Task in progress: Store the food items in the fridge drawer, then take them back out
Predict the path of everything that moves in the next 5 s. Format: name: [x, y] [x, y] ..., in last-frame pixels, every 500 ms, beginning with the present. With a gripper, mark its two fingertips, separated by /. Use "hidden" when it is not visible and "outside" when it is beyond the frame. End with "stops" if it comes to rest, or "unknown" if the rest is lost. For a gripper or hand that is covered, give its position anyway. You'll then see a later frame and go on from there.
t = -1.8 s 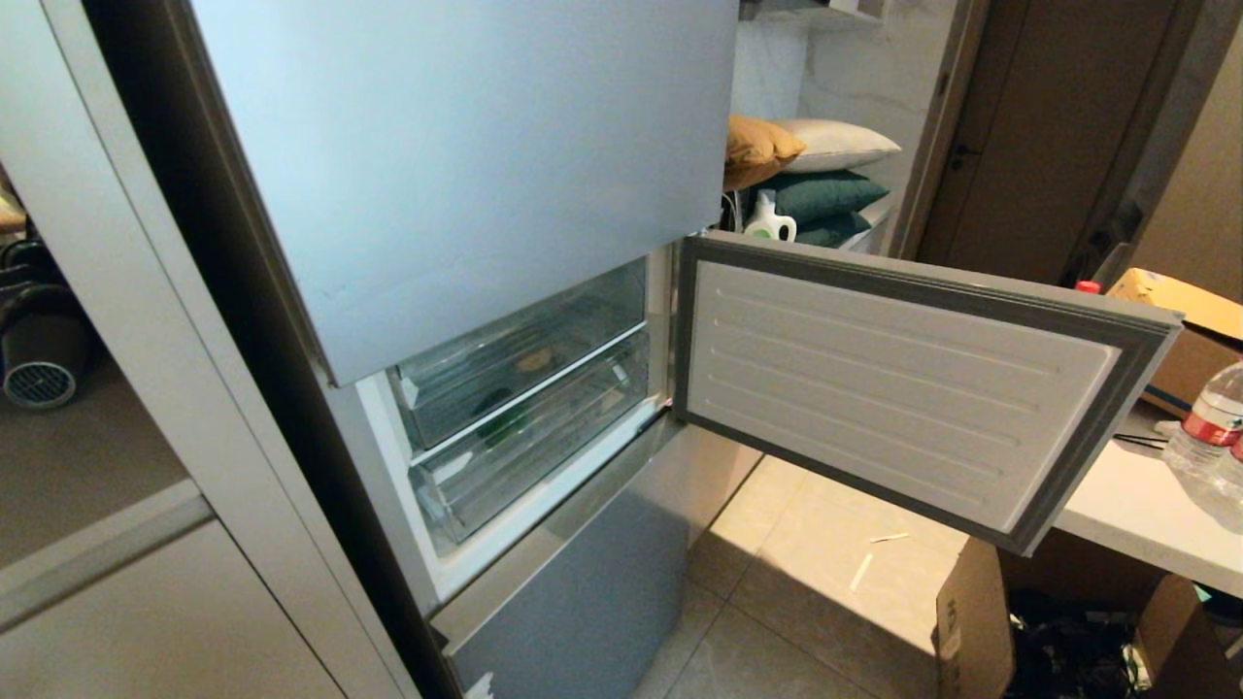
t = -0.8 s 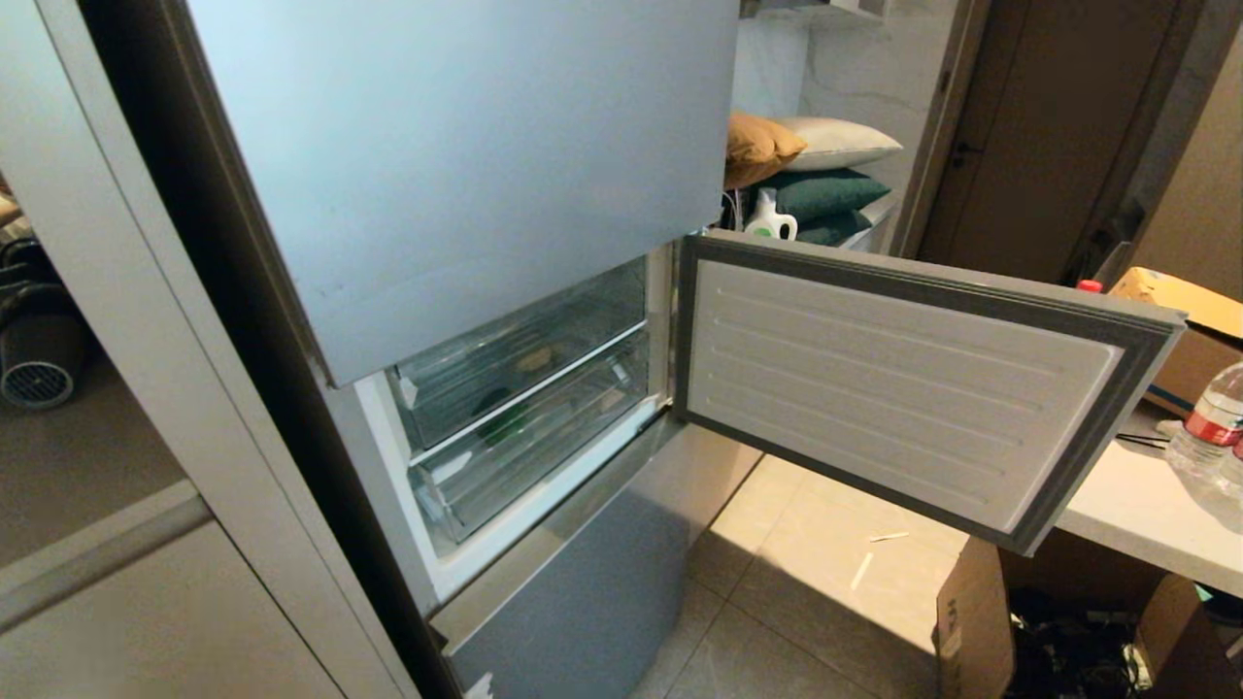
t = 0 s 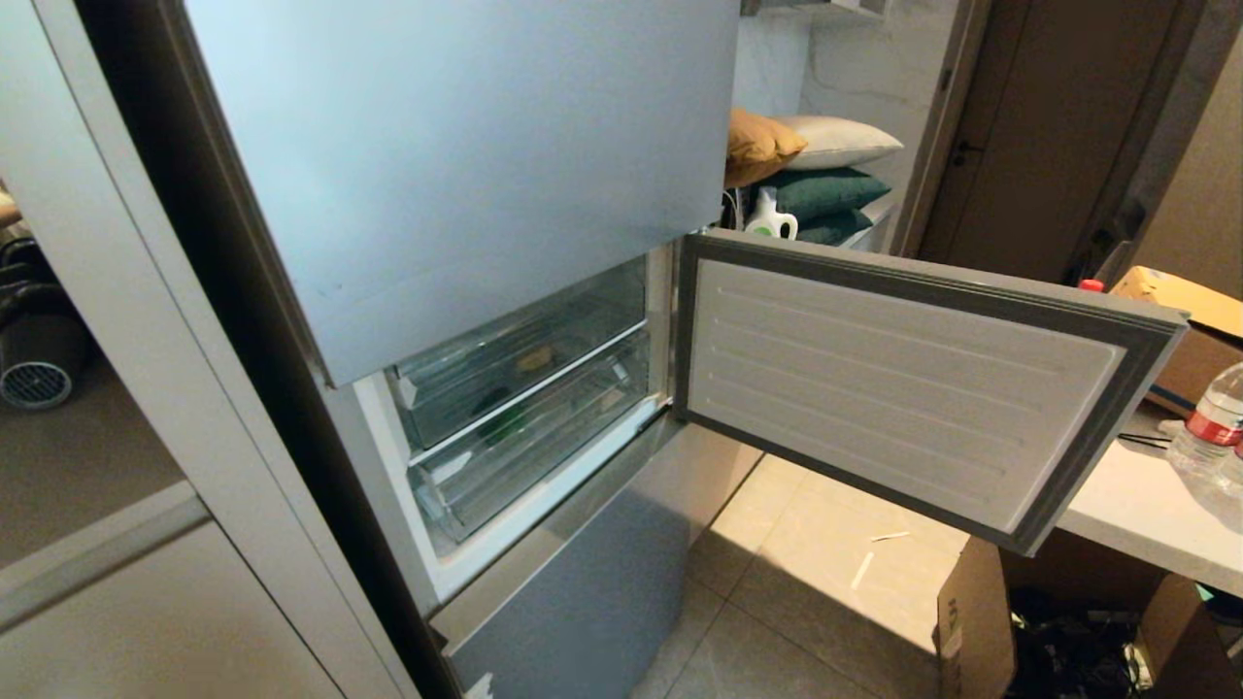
silver fridge door with tape strips: [899, 381] [899, 381] [899, 381] [899, 381] [899, 381] [900, 383] [903, 392] [871, 407] [797, 431] [724, 454] [714, 463]
right gripper: outside outside outside outside outside outside outside [1155, 439]/[1160, 429] [1140, 504]/[1146, 496] [1126, 570]/[1131, 562] [1032, 552]/[1037, 544]

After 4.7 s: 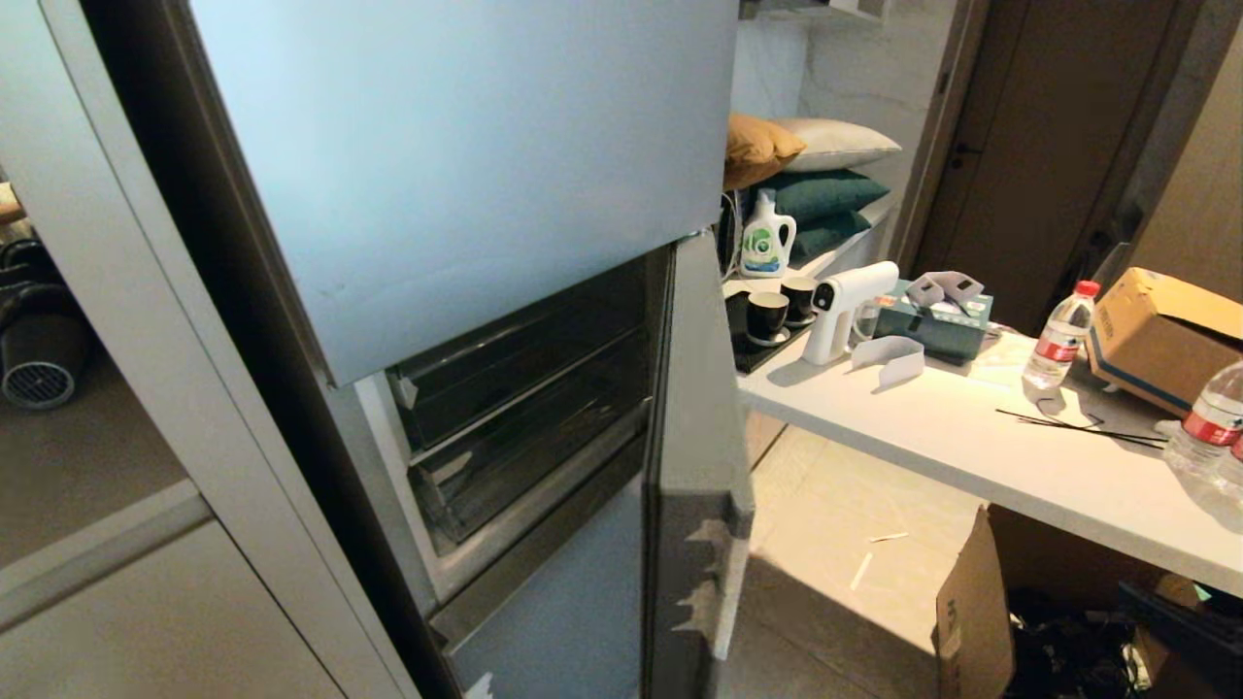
silver fridge door with tape strips: [699, 462] [722, 464] [744, 465] [721, 466] [666, 467] [611, 468] [578, 454] [556, 434] [540, 419] stops
right gripper: [1121, 592]/[1126, 584] [987, 532]/[993, 524] [854, 472]/[859, 463] [766, 432]/[772, 423] [709, 405]/[715, 398] [652, 378]/[658, 372] [633, 369]/[639, 364] [633, 370]/[639, 364] [686, 378]/[692, 371] [933, 481]/[939, 473] [1142, 637]/[1148, 629]

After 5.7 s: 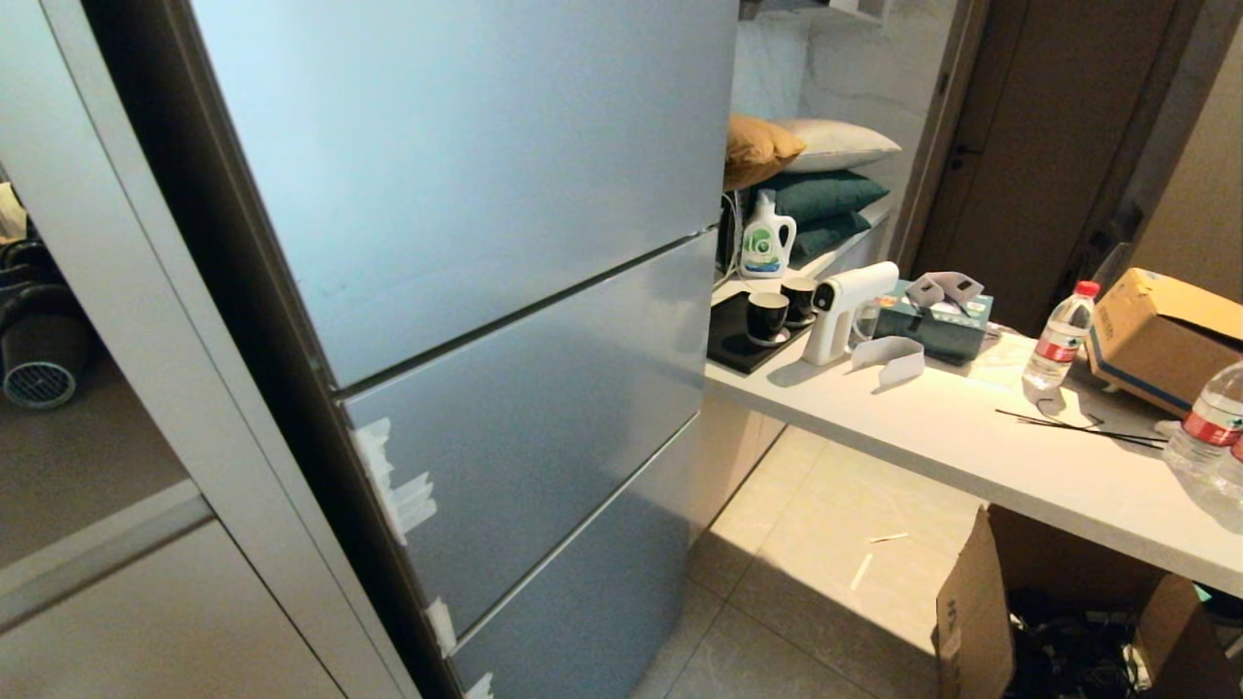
left gripper: outside outside outside outside outside outside [223, 535]/[234, 549] [304, 429]/[311, 438] [322, 437]/[329, 446] [342, 446]/[347, 454] [367, 466]/[373, 476]

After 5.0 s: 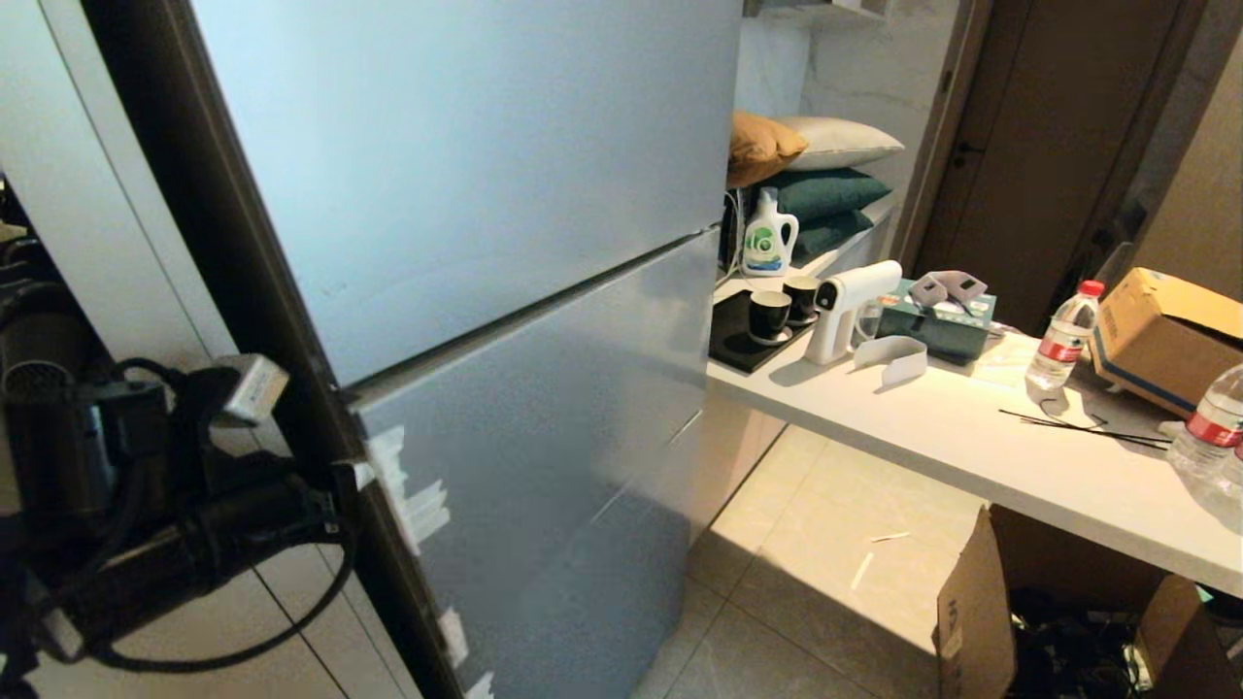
silver fridge door with tape strips: [548, 429] [571, 451] [716, 450] [861, 445] [905, 398] [903, 385] [904, 392] [905, 396] [906, 394] [912, 381] [921, 361]
clear plastic fridge drawer: hidden [528, 435] [528, 435] [528, 435] [528, 435] [528, 435] [528, 435] [528, 435] [528, 433] [525, 420] [521, 400]
green bell pepper: hidden hidden hidden [503, 421] [503, 421] [503, 421] [503, 421] [503, 421] [503, 420] [500, 408] [495, 388]
golden bread roll: hidden hidden hidden [534, 361] [534, 361] [534, 361] [534, 361] [534, 361] [534, 360] [532, 350] [530, 334]
left gripper: [367, 466]/[373, 476] [455, 508]/[460, 519] [488, 538]/[497, 551] [492, 557]/[504, 573] [117, 441]/[128, 452] outside outside outside outside outside outside

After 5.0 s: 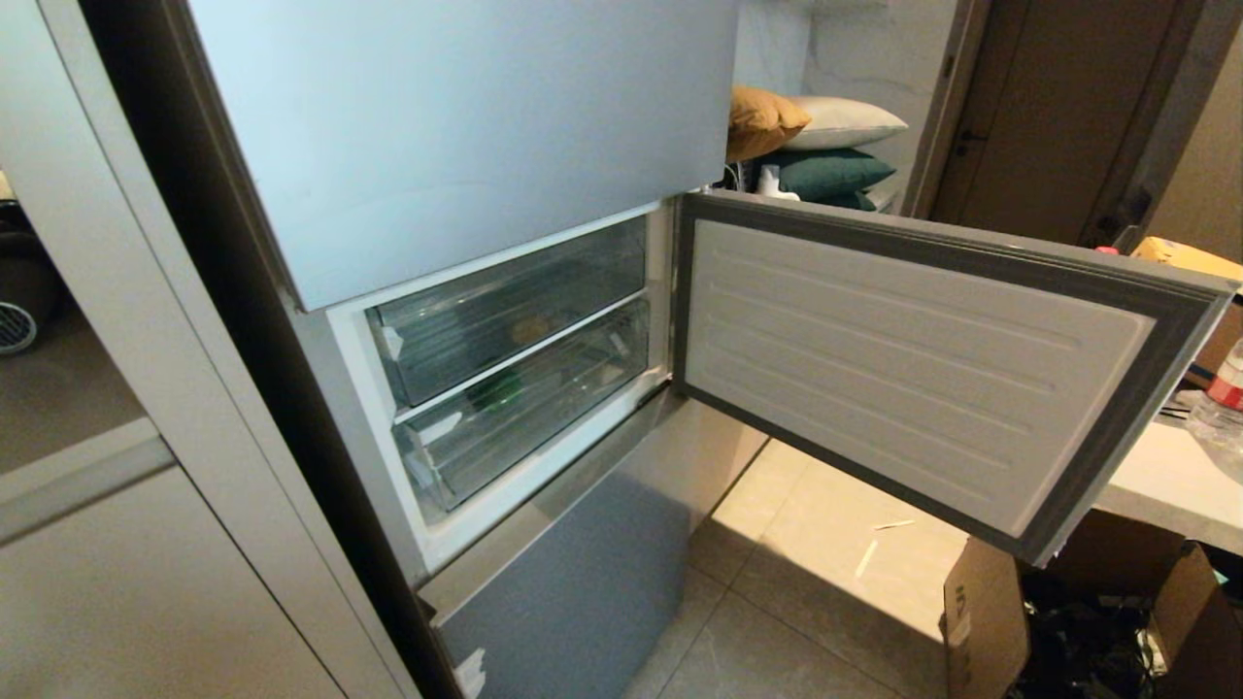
silver fridge door with tape strips: [921, 361] [934, 327] [947, 275] [957, 221] [977, 218] [1123, 246] [1204, 262] [1209, 283] [1214, 304] [1218, 320] [1218, 320]
clear plastic fridge drawer: [521, 400] [514, 368] [503, 325] [493, 282] [515, 276] [710, 268] [921, 278] [948, 281] [975, 285] [996, 287] [996, 287]
green bell pepper: [495, 388] [489, 359] [478, 320] [469, 280] [488, 274] [659, 265] [845, 268] [868, 270] [892, 272] [911, 274] [911, 274]
golden bread roll: [530, 334] [525, 310] [520, 274] [514, 240] [534, 236] [699, 231] [884, 239] [908, 241] [932, 243] [952, 245] [952, 245]
right gripper: outside outside outside outside outside outside outside outside outside [1068, 380]/[1106, 363] [954, 348]/[1013, 324]

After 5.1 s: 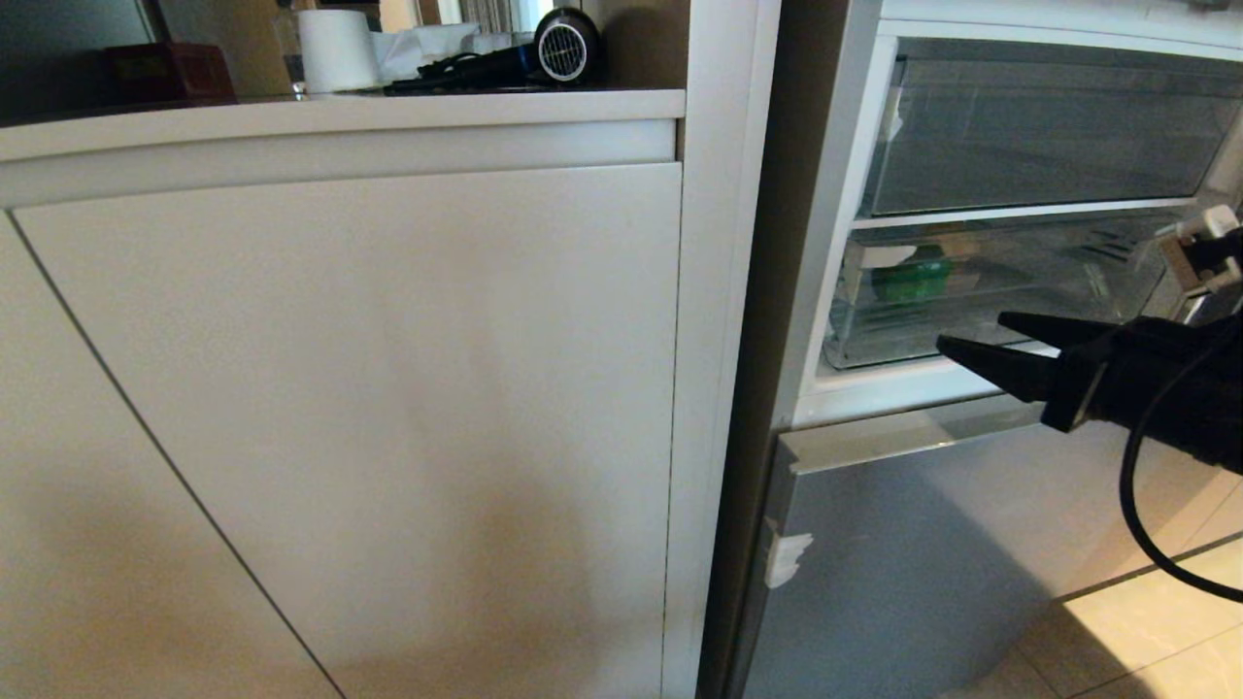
clear plastic fridge drawer: [996, 287] [996, 287] [996, 287] [996, 287] [996, 287] [996, 287] [996, 287] [996, 287] [1014, 297] [1050, 320] [1074, 336]
green bell pepper: [911, 274] [911, 274] [911, 274] [911, 274] [911, 274] [911, 274] [911, 274] [911, 274] [935, 284] [987, 307] [1022, 322]
golden bread roll: [952, 245] [952, 245] [952, 245] [952, 245] [952, 245] [952, 245] [952, 245] [952, 245] [970, 250] [1012, 263] [1043, 274]
right gripper: [938, 344]/[1000, 318] [898, 316]/[974, 299] [862, 312]/[940, 297] [845, 306]/[925, 293] [843, 297]/[925, 284] [845, 294]/[903, 284] [846, 291]/[882, 284] [845, 289]/[856, 284] [871, 307]/[881, 300] [929, 345]/[939, 337] [969, 371]/[981, 363]

